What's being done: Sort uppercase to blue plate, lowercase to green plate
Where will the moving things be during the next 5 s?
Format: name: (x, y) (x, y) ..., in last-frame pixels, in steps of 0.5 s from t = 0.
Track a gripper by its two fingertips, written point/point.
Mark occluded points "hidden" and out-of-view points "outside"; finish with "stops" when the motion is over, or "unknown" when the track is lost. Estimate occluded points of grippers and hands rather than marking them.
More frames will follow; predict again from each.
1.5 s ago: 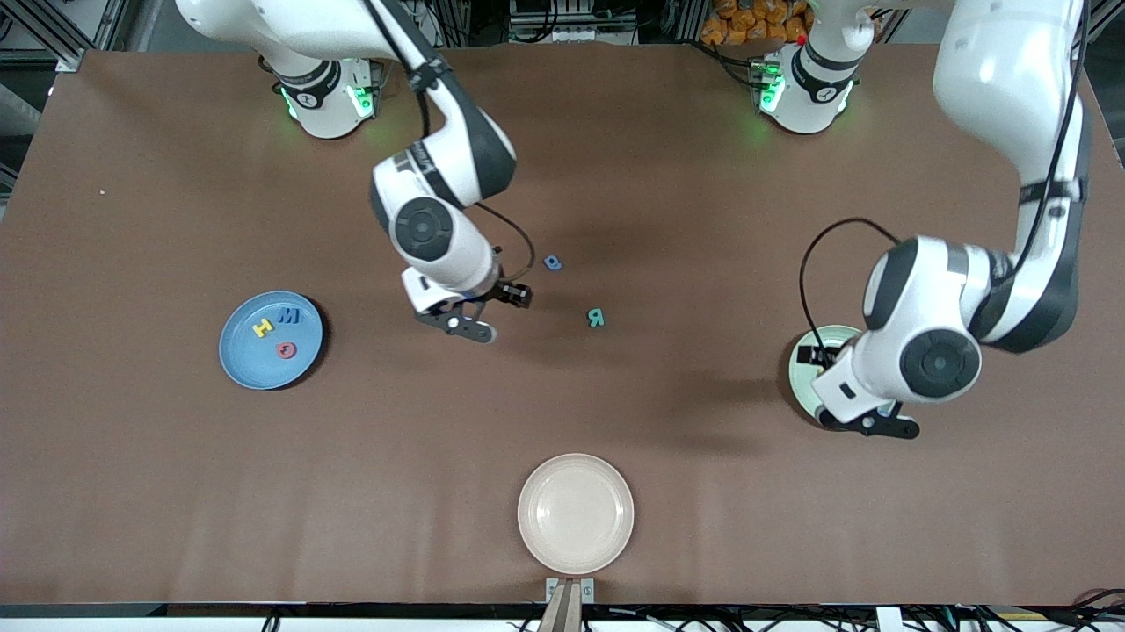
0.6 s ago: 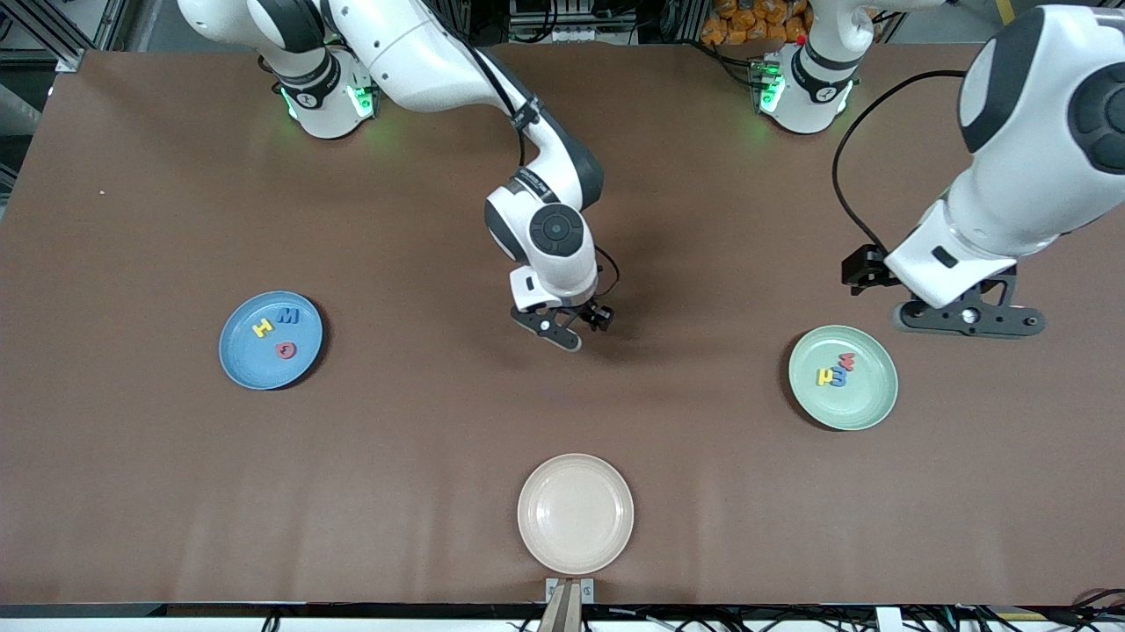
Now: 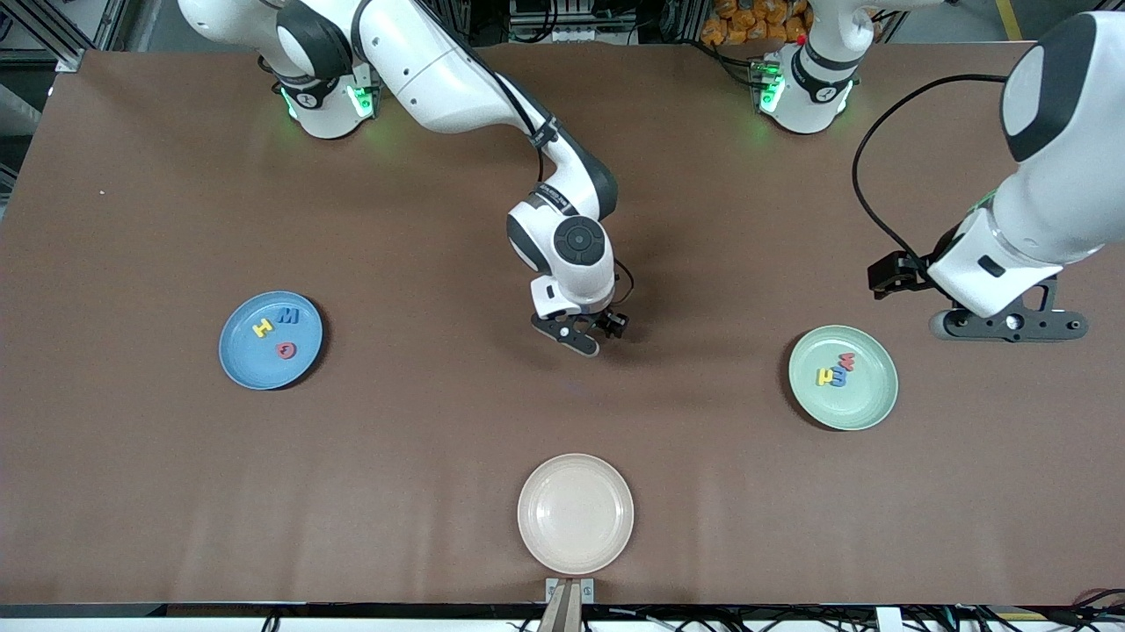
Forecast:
robot's left gripper: (878, 294)/(951, 295) (891, 296)/(960, 295) (891, 296)/(958, 295) (890, 297)/(958, 295) (890, 296)/(957, 295) (889, 297)/(956, 295) (888, 297)/(955, 295) (881, 296)/(948, 295) (810, 289)/(875, 291) (662, 276)/(722, 271) (604, 270)/(659, 262)
robot's right gripper: (579, 316)/(609, 332) (583, 314)/(613, 328) (588, 311)/(614, 323) (589, 313)/(612, 324) (588, 314)/(609, 324) (589, 316)/(607, 324) (589, 317)/(606, 324) (575, 328)/(592, 336) (543, 340)/(561, 345) (517, 345)/(536, 348) (470, 359)/(489, 359)

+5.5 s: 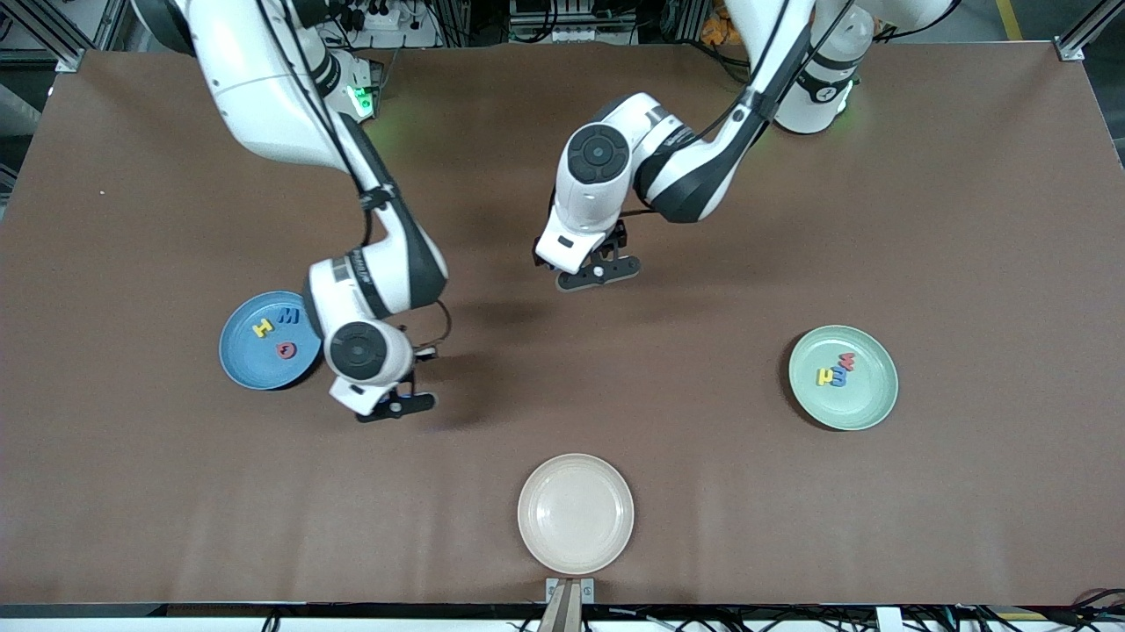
robot's left gripper: (551, 265)/(599, 254) (531, 268)/(572, 250) (534, 269)/(573, 251) (538, 271)/(576, 251) (540, 270)/(574, 251) (541, 269)/(565, 256) (545, 267)/(559, 260) (553, 286)/(564, 279) (673, 326)/(687, 320) (839, 352)/(854, 350) (856, 364)/(881, 364)
robot's right gripper: (390, 361)/(410, 357) (308, 343)/(327, 335) (267, 347)/(284, 337) (239, 357)/(256, 346) (240, 357)/(256, 345) (240, 361)/(263, 344) (238, 362)/(267, 342) (217, 339)/(259, 323) (142, 306)/(199, 293) (51, 286)/(123, 278) (14, 265)/(91, 263)

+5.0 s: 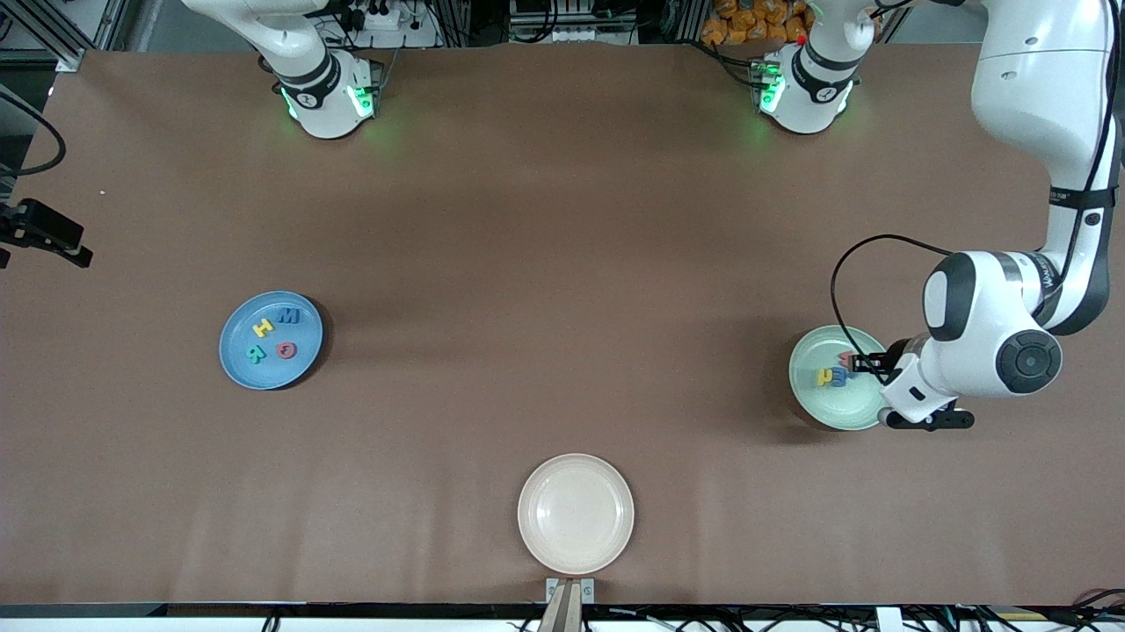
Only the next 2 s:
robot's left gripper: (855, 365)/(881, 364) (885, 359)/(944, 362) (961, 276)/(1040, 279) (974, 236)/(1058, 239) (960, 233)/(1042, 237)

